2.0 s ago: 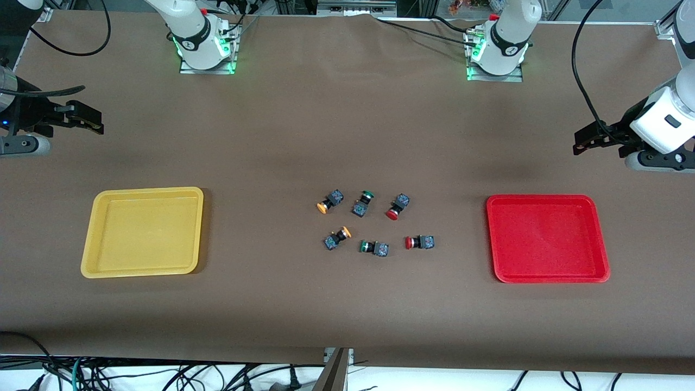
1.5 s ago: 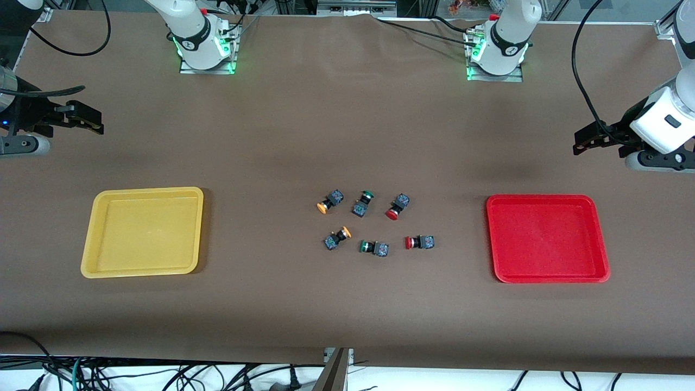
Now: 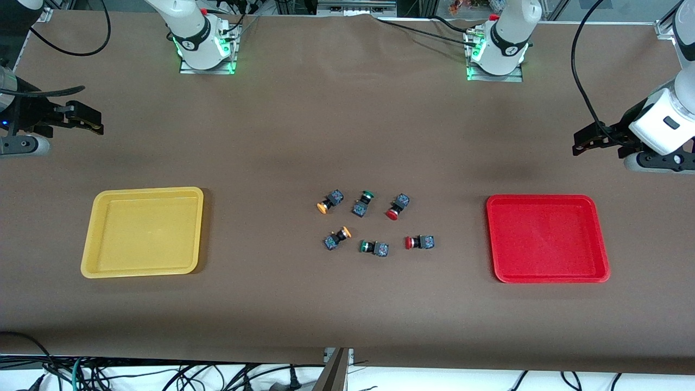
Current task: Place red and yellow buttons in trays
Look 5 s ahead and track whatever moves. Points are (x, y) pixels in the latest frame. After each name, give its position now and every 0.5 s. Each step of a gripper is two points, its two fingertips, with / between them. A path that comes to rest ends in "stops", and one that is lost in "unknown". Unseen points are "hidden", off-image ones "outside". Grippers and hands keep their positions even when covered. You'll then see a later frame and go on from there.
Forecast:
robot's left gripper: (575, 151)/(617, 153) (565, 150)/(606, 154) (548, 147)/(591, 153) (540, 146)/(583, 151) (474, 149)/(514, 155) (407, 152)/(445, 157) (399, 176)/(432, 181) (391, 186)/(421, 194) (391, 192)/(418, 203) (390, 199)/(414, 209) (395, 204)/(406, 209)
robot's right gripper: (54, 134)/(100, 131) (54, 134)/(100, 131) (54, 134)/(100, 132) (53, 134)/(100, 132) (53, 135)/(100, 133) (59, 144)/(104, 142) (78, 163)/(120, 160) (106, 194)/(145, 190) (162, 211)/(197, 214) (210, 222)/(241, 230) (245, 224)/(272, 236)

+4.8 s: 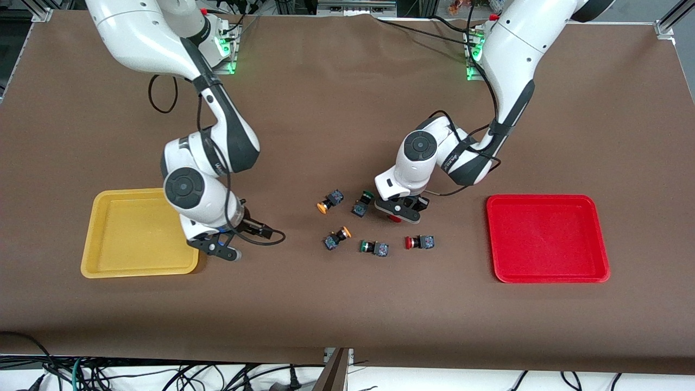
red push button: (400, 211) (401, 213) (440, 219) (515, 226) (532, 227) (525, 229) stops
yellow push button: (330, 201) (330, 201) (330, 201) (330, 201) (330, 201) (330, 201) (326, 207) (286, 226) (202, 238) (135, 235) (117, 234)
robot's left gripper: (394, 204)/(407, 209) (396, 206)/(407, 211) (432, 211)/(446, 214) (505, 226)/(520, 224) (533, 227)/(546, 226) (513, 231)/(526, 230) (516, 234)/(543, 232) (516, 227)/(549, 227) (455, 226)/(488, 235) (425, 219)/(455, 232) (425, 215)/(447, 238)
robot's right gripper: (234, 224)/(263, 235) (269, 222)/(294, 236) (300, 206)/(323, 221) (315, 194)/(336, 211) (319, 190)/(340, 208) (322, 191)/(342, 207) (327, 198)/(336, 205) (290, 218)/(301, 225) (191, 233)/(205, 236) (124, 231)/(138, 233) (110, 231)/(124, 232)

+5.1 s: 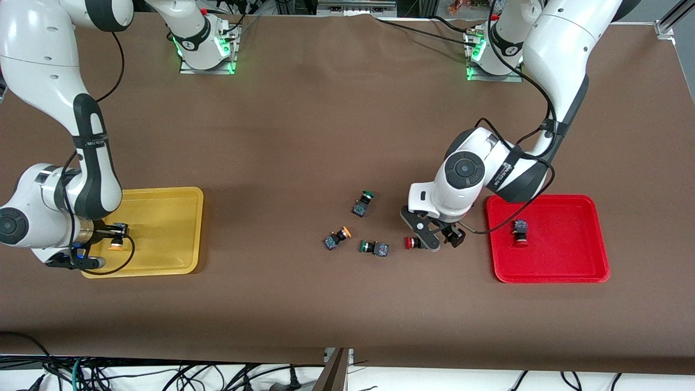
red push button: (420, 242) (420, 242) (420, 242) (423, 244) (436, 248) (472, 255) hidden hidden hidden (555, 236) (554, 236)
robot's left gripper: (425, 216)/(447, 239) (418, 220)/(426, 249) (417, 224)/(424, 251) (417, 226)/(423, 251) (421, 237)/(425, 250) (458, 246)/(464, 260) (508, 241)/(519, 254) (562, 238)/(578, 244) (566, 237)/(581, 237) (547, 239)/(559, 235) (545, 243)/(573, 236)
robot's right gripper: (111, 231)/(125, 232) (111, 229)/(125, 230) (116, 238)/(147, 238) (178, 235)/(207, 242) (247, 226)/(271, 242) (291, 223)/(311, 241) (314, 217)/(335, 234) (318, 220)/(339, 236) (320, 225)/(340, 242) (325, 231)/(344, 248) (329, 240)/(338, 248)

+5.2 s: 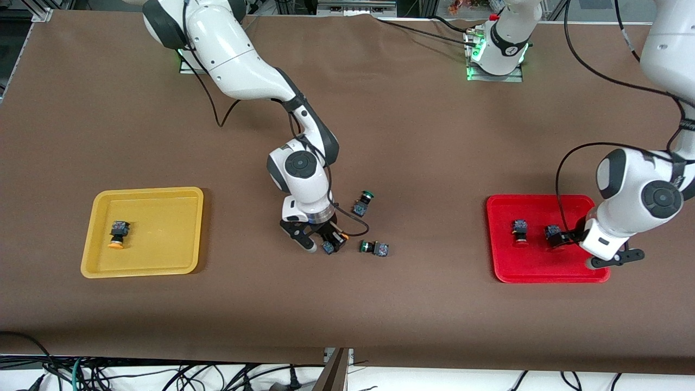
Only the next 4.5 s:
yellow push button: (333, 242) (285, 244) (222, 240) (198, 237) (183, 234) (168, 232) stops
robot's left gripper: (552, 245)/(581, 238) (570, 226)/(606, 221) (598, 191)/(638, 192) (610, 164)/(653, 167) (597, 158)/(642, 162) (591, 154)/(636, 158) stops
robot's right gripper: (327, 242)/(336, 250) (277, 246)/(289, 252) (212, 243)/(225, 246) (172, 241)/(186, 242) (155, 237)/(169, 237) (154, 235)/(169, 235) (116, 230)/(150, 228) (86, 199)/(125, 195) (72, 166)/(115, 159) (47, 126)/(93, 118)

